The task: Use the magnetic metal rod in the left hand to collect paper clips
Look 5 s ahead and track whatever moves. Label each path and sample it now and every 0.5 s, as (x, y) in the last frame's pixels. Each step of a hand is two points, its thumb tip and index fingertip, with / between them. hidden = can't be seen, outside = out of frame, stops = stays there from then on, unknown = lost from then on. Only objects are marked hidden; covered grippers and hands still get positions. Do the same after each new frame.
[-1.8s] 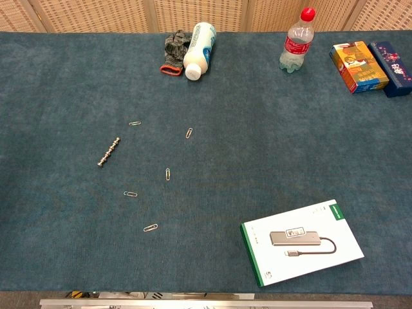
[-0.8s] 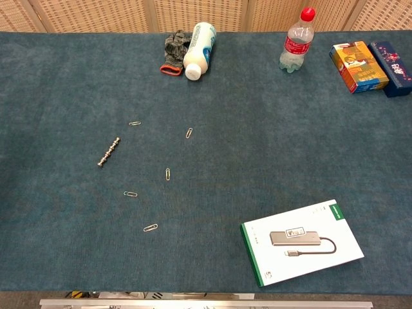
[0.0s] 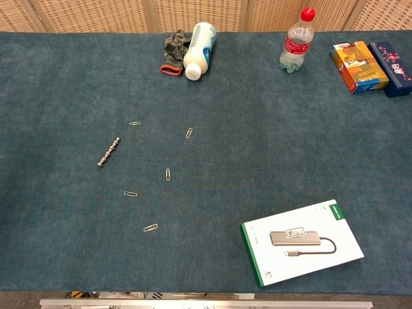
left robot hand: outside (39, 127)/(42, 49) (70, 136)/(79, 57) (95, 145)/(106, 72) (107, 152)/(120, 85) (111, 158)/(125, 95) (114, 163)/(130, 103) (114, 162)/(130, 104) (112, 163)/(127, 106) (107, 162)/(119, 107) (99, 156)/(109, 101)

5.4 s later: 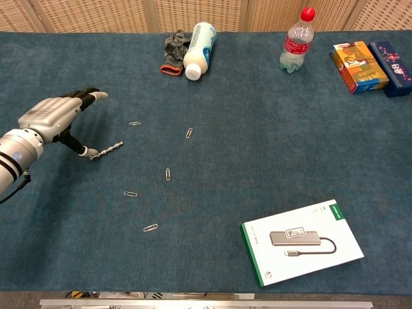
left robot hand: (97, 152)/(107, 95) (101, 157)/(111, 101) (98, 153)/(105, 98) (97, 148)/(102, 101) (103, 151)/(109, 118) (105, 153)/(111, 127) (108, 153)/(114, 135) (108, 153)/(113, 137) (109, 155)/(113, 141) (106, 154)/(108, 141) (107, 152)/(109, 140)

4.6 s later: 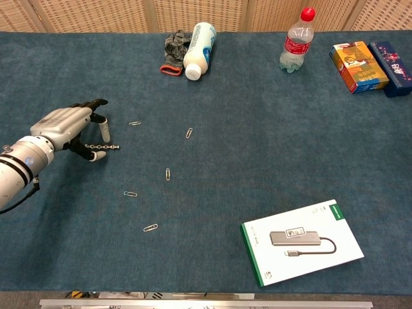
beaded magnetic metal rod: (102, 147) (102, 147) (102, 147) (102, 147) (102, 147) (101, 144) (98, 136) (107, 133) (127, 124) (141, 117) (154, 111)
left robot hand: (105, 153)/(107, 141) (107, 151)/(110, 140) (110, 151)/(112, 140) (109, 151)/(110, 142) (111, 153)/(110, 144) (109, 147)/(109, 142) (106, 139)/(107, 135) (114, 135)/(116, 130) (133, 126)/(135, 120) (147, 119)/(148, 114) (159, 113)/(160, 108)

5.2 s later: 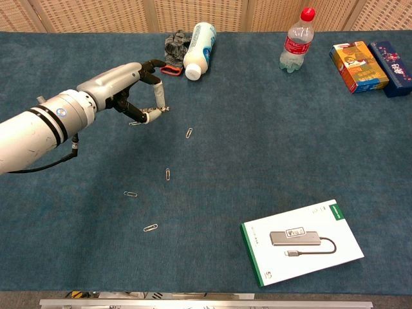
beaded magnetic metal rod: (155, 110) (160, 111) (171, 118) (169, 115) (167, 116) (163, 117) (160, 119) (158, 121) (155, 122) (153, 120) (152, 124)
left robot hand: (160, 111)/(162, 107) (165, 113)/(167, 108) (176, 120)/(178, 117) (174, 117)/(175, 113) (171, 118)/(172, 114) (168, 119)/(169, 115) (165, 121)/(166, 117) (162, 122)/(164, 118) (160, 123)/(161, 119) (158, 122)/(159, 118) (156, 126)/(158, 122)

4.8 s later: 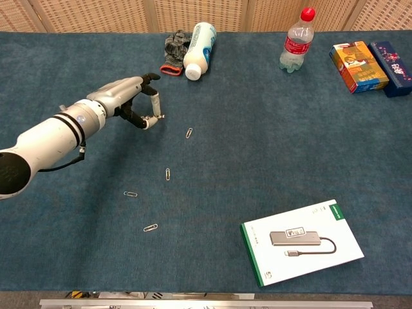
beaded magnetic metal rod: (152, 117) (151, 134) (146, 158) (141, 177) (140, 189) (143, 194) (144, 198) (147, 195) (164, 180) (180, 179) (186, 179)
silver paper clip: hidden (133, 138) (127, 154) (122, 172) (122, 183) (124, 187) (127, 191) (129, 189) (145, 173) (162, 172) (167, 172)
silver paper clip: (131, 194) (131, 194) (131, 194) hidden (131, 194) (131, 194) (131, 194) (133, 191) (148, 174) (165, 174) (171, 174)
left robot hand: (156, 118)/(158, 115) (156, 136)/(158, 132) (151, 161)/(153, 156) (146, 181)/(149, 176) (145, 193)/(148, 188) (147, 200)/(151, 194) (149, 203)/(152, 198) (153, 200)/(156, 195) (169, 185)/(171, 180) (183, 183)/(187, 179) (190, 183)/(192, 179)

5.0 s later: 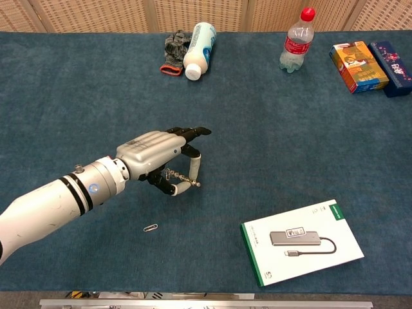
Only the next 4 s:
beaded magnetic metal rod: (186, 179) (190, 179) (186, 179) (180, 177) (160, 163) (130, 148) (113, 141) stops
silver paper clip: (167, 172) (171, 173) (167, 173) (162, 171) (141, 158) hidden hidden (97, 136) (97, 136)
silver paper clip: (171, 174) (174, 174) (170, 174) (165, 173) (144, 160) hidden hidden (97, 135) (97, 135)
silver paper clip: (167, 174) (167, 174) (167, 174) (163, 173) (143, 161) hidden hidden (96, 138) (96, 138)
left robot hand: (190, 183)/(192, 179) (194, 183)/(197, 178) (191, 183)/(193, 179) (185, 182)/(188, 177) (165, 167)/(167, 162) (129, 145)/(134, 136) (96, 125)/(107, 104) (40, 99)/(52, 67) outside

